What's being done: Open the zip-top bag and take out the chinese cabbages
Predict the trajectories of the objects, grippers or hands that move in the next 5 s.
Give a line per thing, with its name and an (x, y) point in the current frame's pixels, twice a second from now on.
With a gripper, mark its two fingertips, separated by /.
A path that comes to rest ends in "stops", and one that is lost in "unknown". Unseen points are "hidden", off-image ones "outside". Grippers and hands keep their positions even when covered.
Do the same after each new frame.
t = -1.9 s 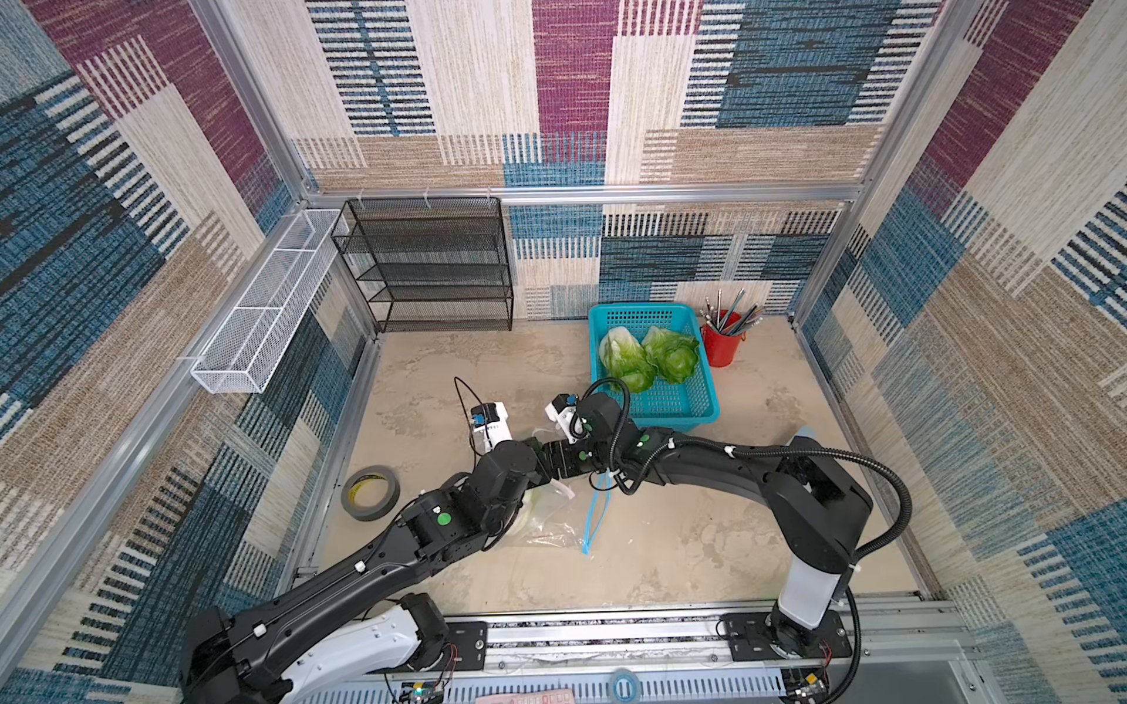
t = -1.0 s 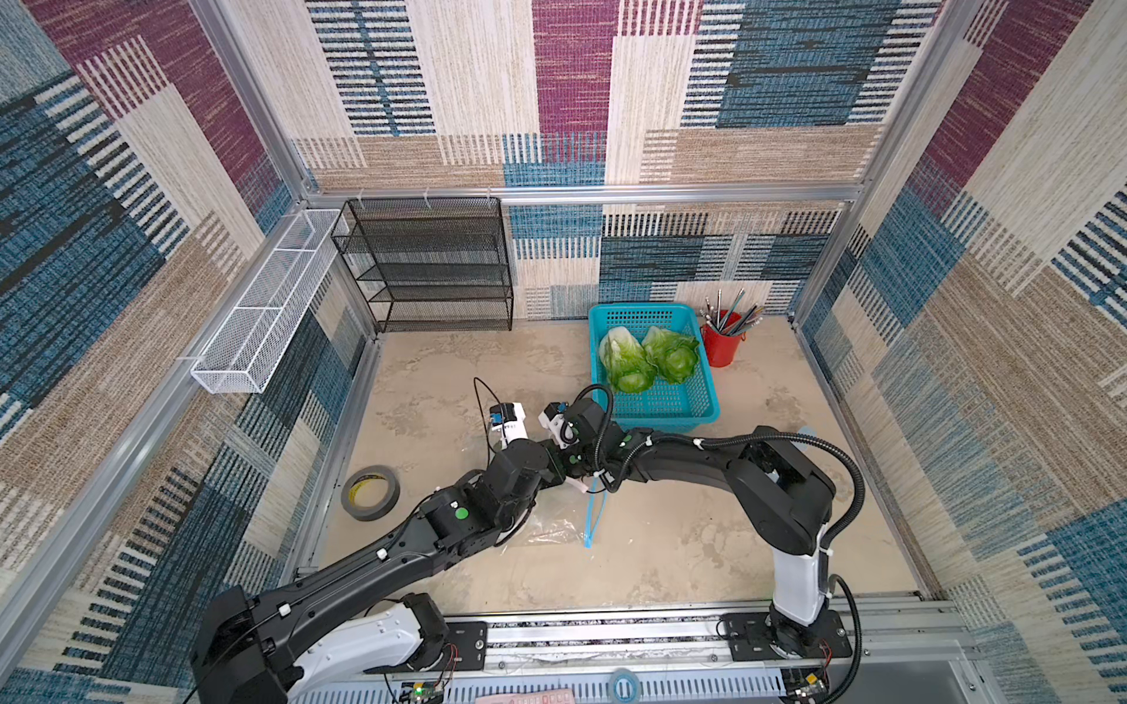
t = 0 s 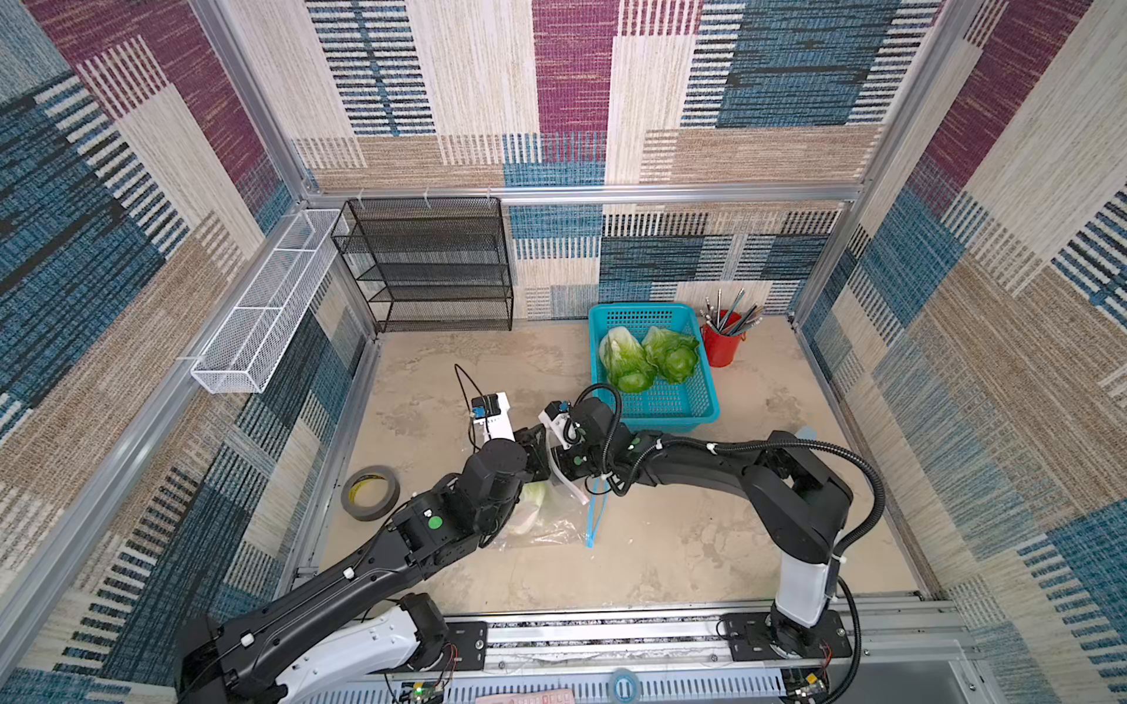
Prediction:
chinese cabbage: (519, 489) (519, 488) (519, 484) (518, 480) (518, 474) (519, 475) (520, 477) (522, 478) (525, 475) (534, 468) (541, 462)
clear pink-dotted zip-top bag: (532, 493) (532, 491) (532, 488) (530, 485) (530, 480) (530, 478) (530, 478) (530, 476) (528, 473) stops
robot's left gripper: (528, 430)/(544, 427) (484, 408)/(510, 404) (472, 429)/(492, 424) (464, 444)/(484, 433) (470, 442)/(484, 426) (468, 444)/(480, 425) (474, 436)/(479, 424) (475, 428)/(475, 427) (472, 428)/(472, 428) (465, 431)/(465, 431) (461, 434)/(462, 434)
robot's right gripper: (534, 471)/(535, 471) (533, 471)/(534, 471) (532, 469)/(533, 469) (531, 464)/(531, 464) (530, 461)/(531, 460) (534, 460)/(534, 459) (532, 458)/(533, 457) (537, 464)/(538, 463) (540, 458)/(540, 458) (551, 452)/(551, 452) (561, 446)/(561, 446)

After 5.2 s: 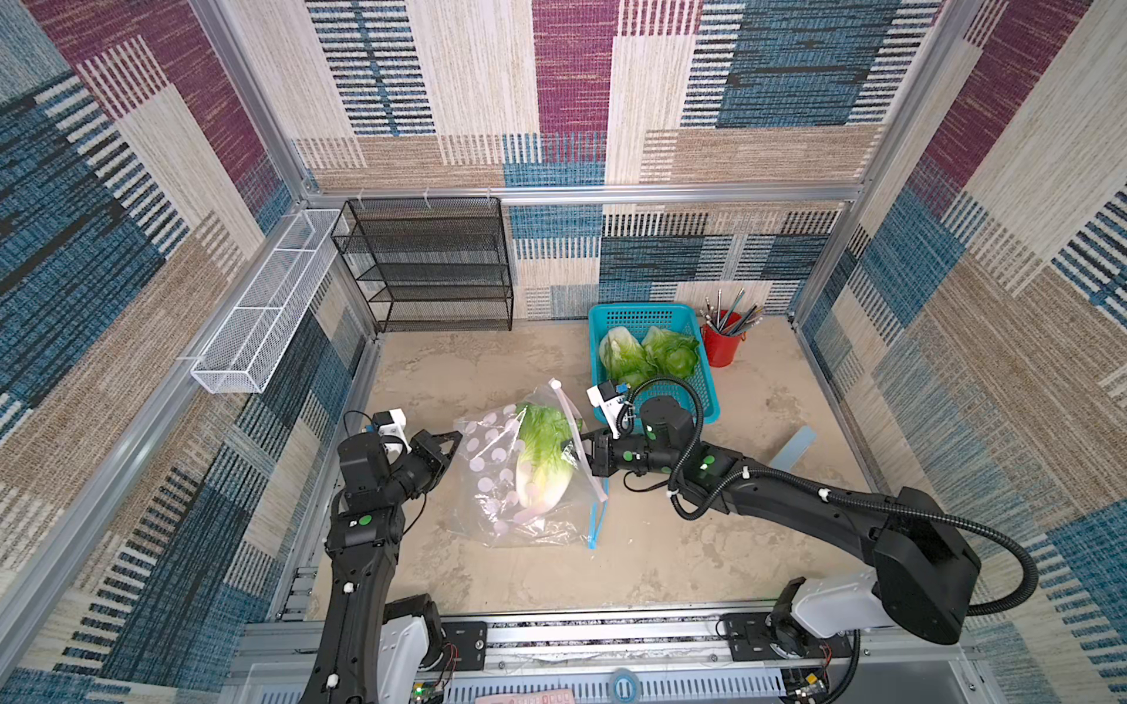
chinese cabbage: (544, 459) (553, 451) (561, 448) (569, 448) (578, 440) (583, 429) (589, 417) (594, 405) (601, 391) (616, 379) (642, 372)
robot's right gripper: (563, 445)/(564, 445) (573, 440)/(574, 439) (581, 436)/(582, 436) (591, 436)/(591, 436) (600, 435)/(601, 435) (610, 429)/(611, 429) (615, 417)/(616, 416) (608, 408)/(608, 408) (616, 394)/(616, 393) (630, 388)/(631, 387) (658, 385)/(659, 385)

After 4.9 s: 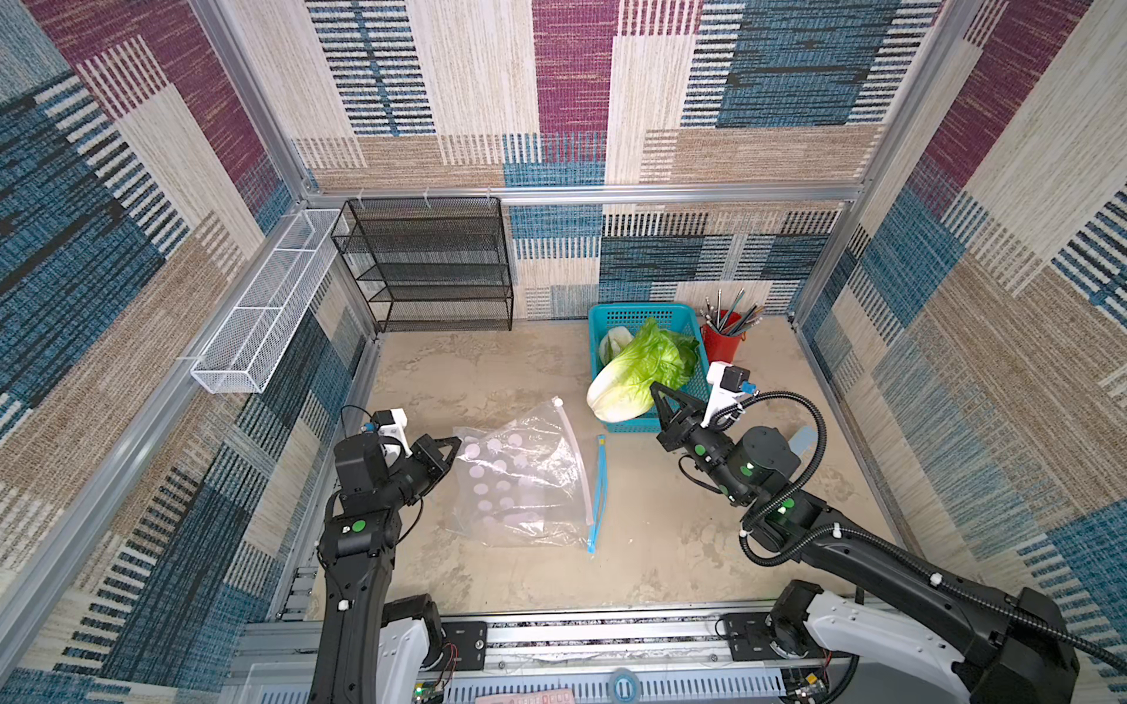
chinese cabbage: (639, 371) (652, 374) (659, 379) (659, 381) (658, 376) (664, 374) (664, 380) (658, 392) stops
robot's left gripper: (458, 441)/(458, 440) (461, 437)/(461, 437) (460, 436)/(460, 436) (449, 438)/(459, 430) (439, 440)/(460, 423) (432, 436)/(454, 420) stops
robot's right gripper: (654, 385)/(655, 385) (671, 388)/(672, 388) (677, 391)/(678, 391) (676, 392)/(677, 392) (670, 382)/(671, 383) (680, 376)/(681, 377) (675, 386)/(676, 387) (671, 400)/(673, 402) (663, 388)/(678, 400) (674, 389)/(696, 406) (685, 379)/(713, 396)

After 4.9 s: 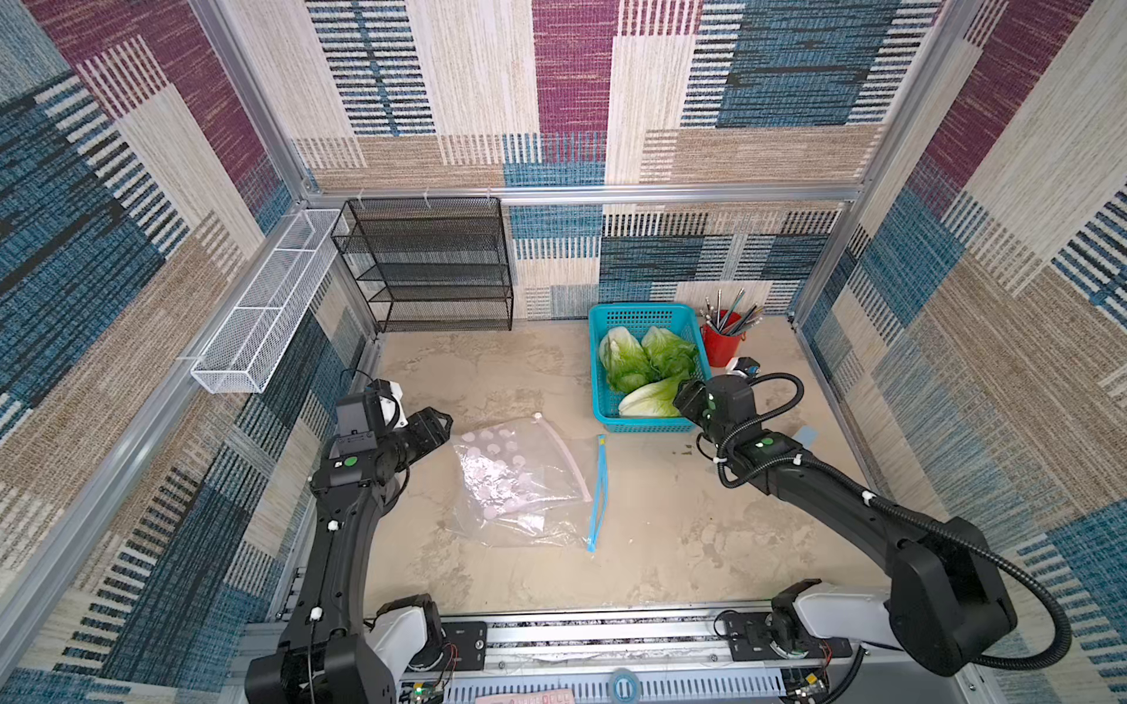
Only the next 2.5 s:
robot's left gripper: (427, 435)/(450, 419) (425, 426)/(452, 412) (417, 411)/(464, 404) (416, 439)/(464, 433) (424, 436)/(469, 433) (415, 423)/(460, 418)
robot's right gripper: (682, 383)/(709, 400) (688, 365)/(729, 383) (666, 365)/(712, 356) (691, 414)/(736, 402) (707, 422)/(751, 413) (713, 421)/(754, 412)

